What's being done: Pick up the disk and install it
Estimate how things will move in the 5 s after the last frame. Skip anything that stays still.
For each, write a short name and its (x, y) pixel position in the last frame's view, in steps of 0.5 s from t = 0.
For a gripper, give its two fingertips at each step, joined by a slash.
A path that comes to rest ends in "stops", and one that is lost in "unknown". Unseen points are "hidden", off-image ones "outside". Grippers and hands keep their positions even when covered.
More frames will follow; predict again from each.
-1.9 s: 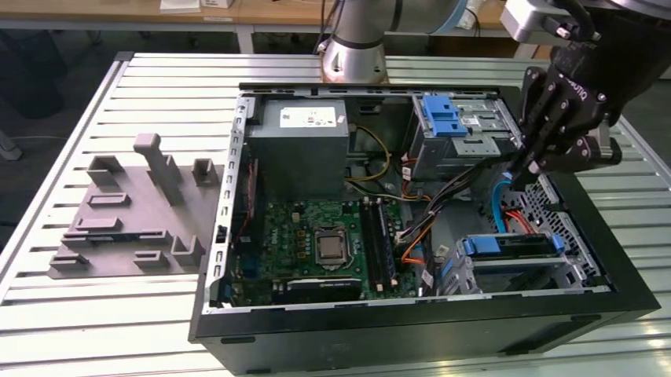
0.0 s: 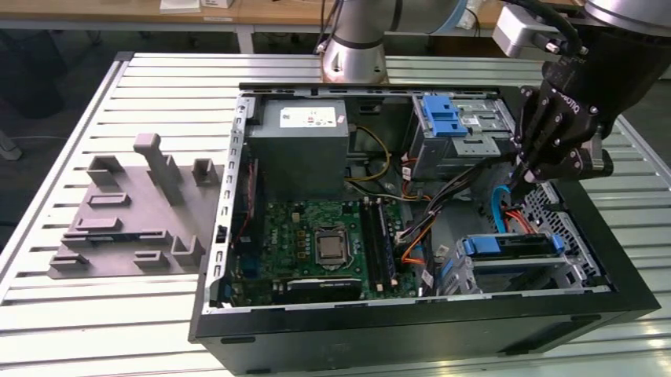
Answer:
black robot gripper: (511, 188)/(516, 200) (511, 189)/(516, 201) (511, 190)/(516, 202) (511, 191)/(517, 202) (511, 192)/(517, 203) (513, 194)/(518, 205) (513, 196)/(519, 206) (511, 197)/(517, 207) (509, 197)/(514, 208) stops

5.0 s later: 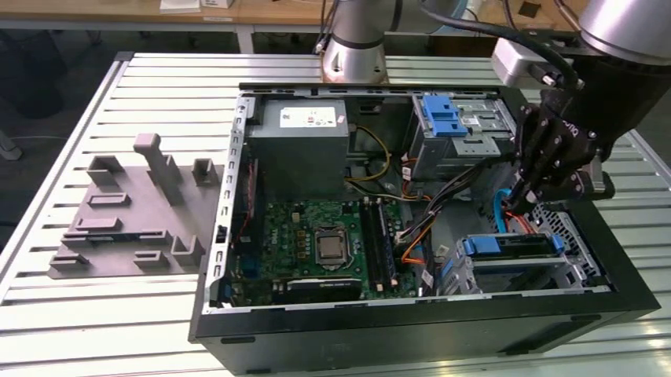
black robot gripper: (507, 202)/(513, 213) (507, 205)/(512, 215) (506, 205)/(512, 216) (506, 205)/(512, 216) (506, 205)/(512, 216) (504, 205)/(510, 216) (506, 210)/(511, 221) (506, 213)/(512, 223) (506, 213)/(512, 223) (506, 215)/(512, 225) (507, 218)/(512, 229)

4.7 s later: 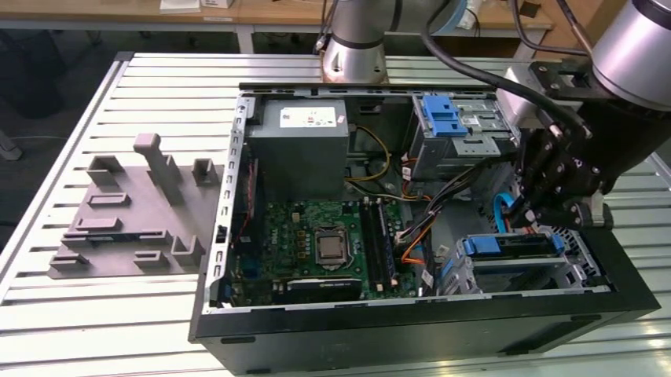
black robot gripper: (506, 216)/(512, 226) (508, 220)/(513, 231) (508, 224)/(513, 234) (507, 225)/(513, 236) stops

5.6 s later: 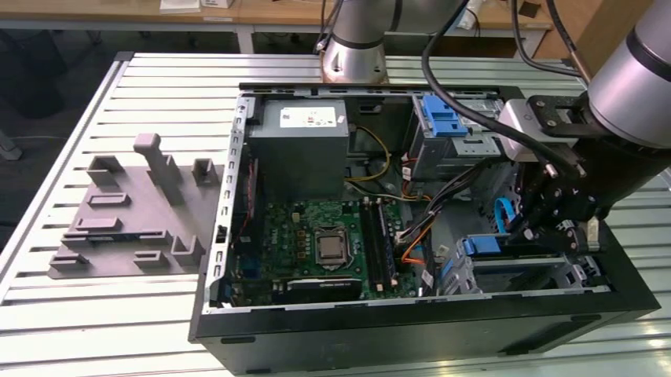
black robot gripper: (507, 231)/(513, 242) (507, 229)/(514, 243) (507, 227)/(515, 244) (507, 225)/(516, 245) (506, 223)/(518, 246) (508, 221)/(519, 244) (510, 219)/(521, 242) (512, 217)/(523, 239) (514, 215)/(526, 236) (516, 213)/(528, 233) (519, 211)/(530, 230)

